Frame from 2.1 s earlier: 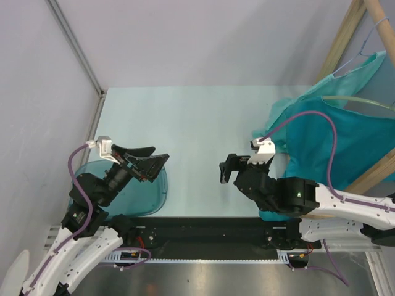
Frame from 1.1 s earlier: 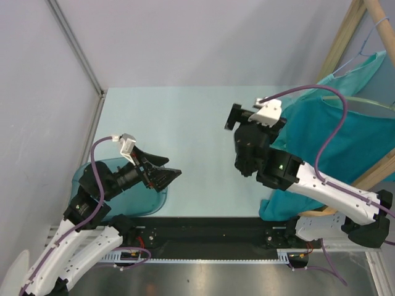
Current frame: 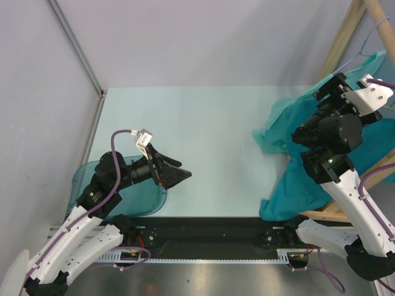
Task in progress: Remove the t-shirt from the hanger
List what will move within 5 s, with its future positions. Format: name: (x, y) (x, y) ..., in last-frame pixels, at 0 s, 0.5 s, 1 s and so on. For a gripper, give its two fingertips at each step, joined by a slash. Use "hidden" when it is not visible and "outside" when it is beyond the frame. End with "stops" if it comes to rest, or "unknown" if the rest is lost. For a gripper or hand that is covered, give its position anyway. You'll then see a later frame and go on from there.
dark teal t-shirt: (330, 154) (331, 155) (333, 157) (330, 157) (320, 149) (289, 148) (270, 162) (252, 176) (231, 185) (225, 184) (223, 187)
pale green hanger: (360, 109) (365, 105) (370, 100) (362, 101) (327, 107) (286, 109) (258, 123) (245, 132) (234, 139) (227, 138) (225, 139)
light mint t-shirt: (310, 111) (310, 111) (310, 111) (310, 111) (310, 111) (317, 97) (321, 97) (324, 102) (321, 105) stops
robot's left gripper: (182, 164)/(191, 172) (184, 164)/(193, 172) (187, 164)/(196, 170) (188, 163)/(196, 170) (191, 165)/(198, 172) (222, 175)/(226, 197) (233, 157)/(246, 172) (215, 157)/(217, 160) (200, 159)/(202, 162) (195, 159)/(197, 161) (193, 163)/(195, 165)
robot's right gripper: (341, 85)/(362, 107) (354, 84)/(370, 107) (356, 89)/(361, 96) (348, 95)/(349, 97) (314, 107)/(315, 108) (266, 113)/(267, 114) (240, 126)/(241, 127) (225, 125)/(227, 127) (214, 133)/(227, 134) (233, 127)/(247, 126) (218, 120)/(229, 116)

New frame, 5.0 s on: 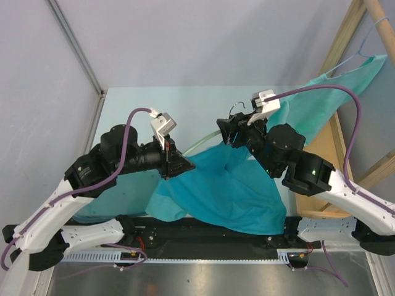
dark teal t-shirt: (223, 187) (217, 181) (217, 172) (218, 169) (224, 172) (226, 175) (227, 177) (231, 179) (232, 181) (230, 187) (231, 190)
pale green hanger: (225, 139) (227, 130) (232, 119) (237, 118) (247, 127) (255, 133) (255, 139) (256, 140) (253, 141) (224, 142) (218, 140)
light mint t-shirt: (321, 105) (321, 105) (321, 105) (321, 105) (321, 105) (319, 106) (313, 109) stops
robot's left gripper: (193, 163)/(195, 165) (194, 155)/(195, 157) (197, 137)/(198, 139) (192, 118)/(204, 133) (163, 134)/(180, 150) (184, 153)/(189, 158) (175, 151)/(175, 151) (171, 148)/(171, 148) (184, 153)/(184, 153) (206, 160)/(206, 160) (210, 168)/(210, 168)
robot's right gripper: (218, 120)/(229, 116) (223, 111)/(237, 107) (232, 95)/(232, 95) (234, 99)/(234, 99) (256, 106)/(256, 106) (269, 113)/(269, 113) (286, 124)/(286, 124) (298, 133)/(298, 133) (293, 135)/(293, 135) (253, 125)/(253, 125) (247, 118)/(247, 118)

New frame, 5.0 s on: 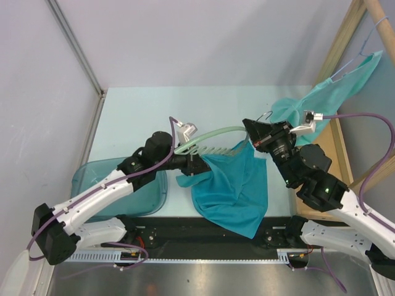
dark teal t-shirt: (231, 190) (223, 189) (221, 191) (225, 191) (225, 191) (225, 190) (224, 185) (212, 175) (177, 157) (121, 155) (122, 172)
pale green hanger: (216, 139) (240, 144) (257, 153) (269, 157) (269, 156) (265, 156) (264, 157) (265, 157) (263, 157) (258, 156) (257, 156)
robot's left gripper: (210, 168)/(210, 168) (184, 161)/(184, 161) (182, 154)/(182, 154) (212, 182)/(227, 194) (210, 186)/(225, 201) (213, 198)/(225, 214) (220, 199)/(220, 199) (216, 183)/(216, 183) (169, 147)/(169, 147) (108, 136)/(110, 135) (114, 156)/(115, 155)
robot's right gripper: (246, 119)/(246, 119) (275, 121)/(275, 121) (291, 132)/(291, 132) (302, 138)/(302, 138) (305, 139)/(305, 139) (299, 138)/(299, 138) (299, 139)/(299, 139) (301, 140)/(301, 140) (297, 139)/(297, 139) (290, 137)/(290, 137) (289, 137)/(289, 137)

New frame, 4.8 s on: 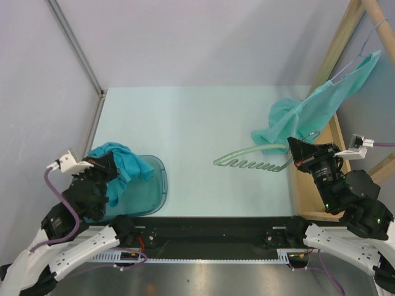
dark teal t-shirt: (120, 168) (127, 181) (134, 186) (134, 180) (131, 184) (133, 186) stops
pale green hanger: (257, 156) (256, 157) (256, 157) (253, 158) (252, 158) (252, 159) (252, 160) (252, 160) (251, 161) (248, 167) (244, 171)
robot's left gripper: (109, 152)/(110, 152) (125, 166)/(127, 165) (118, 174)/(137, 161) (134, 150)/(151, 150) (108, 159)/(125, 150) (118, 171)/(137, 156) (122, 183)/(144, 172) (121, 165)/(146, 155) (147, 165)/(169, 167) (164, 146)/(175, 166) (200, 167)/(207, 185)
robot's right gripper: (289, 137)/(289, 137) (288, 138)/(288, 138) (287, 139)/(287, 139) (285, 140)/(285, 140) (283, 141)/(283, 141) (282, 140)/(282, 140) (283, 142)/(283, 142) (282, 142)/(282, 142) (280, 142)/(280, 142) (272, 147)/(272, 147) (260, 151)/(260, 151)

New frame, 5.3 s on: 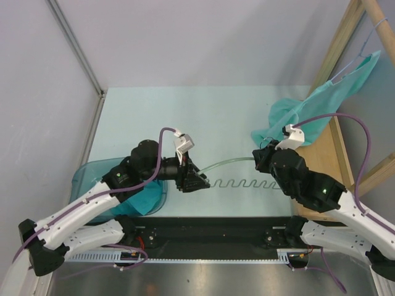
pale green hanger: (243, 172) (232, 164) (214, 147) (215, 142) (219, 142) (221, 141) (225, 136) (238, 127) (267, 115) (303, 113) (325, 107)
robot's left gripper: (206, 178)/(209, 185) (202, 175)/(203, 177) (185, 165)/(187, 166) (188, 166)/(189, 167) (191, 166)/(192, 167) (189, 170)/(190, 171) (178, 166)/(188, 175) (168, 164)/(180, 172) stops
robot's right gripper: (255, 151)/(255, 151) (244, 150)/(254, 152) (231, 156)/(248, 161) (206, 152)/(221, 156) (196, 147)/(207, 150) (186, 147)/(189, 148) (189, 154)/(189, 154) (193, 145)/(193, 145) (217, 133)/(217, 133) (264, 116)/(264, 116) (287, 93)/(287, 93)

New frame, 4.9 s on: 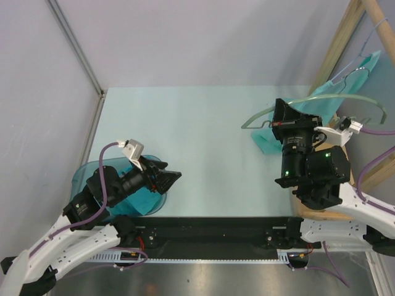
pale green hanger: (321, 110) (334, 101) (344, 94) (359, 86) (373, 78) (357, 100) (347, 120) (349, 130) (352, 135) (355, 140) (358, 141)
robot's left gripper: (168, 164)/(181, 172) (168, 164)/(181, 172) (168, 165)/(181, 174) (170, 166)/(183, 175) (171, 166)/(184, 175) (171, 167)/(183, 177) (172, 167)/(185, 177) (172, 167)/(185, 177) (172, 167)/(186, 178) (177, 167)/(190, 179) (213, 160)/(219, 173)
robot's right gripper: (281, 100)/(281, 100) (304, 83)/(304, 83) (328, 70)/(328, 70) (359, 68)/(359, 68) outside/(394, 60) (348, 80)/(348, 80) (334, 81)/(319, 103) (294, 98)/(301, 120) (264, 126)/(291, 135) (264, 146)/(289, 149) (279, 139)/(293, 149)

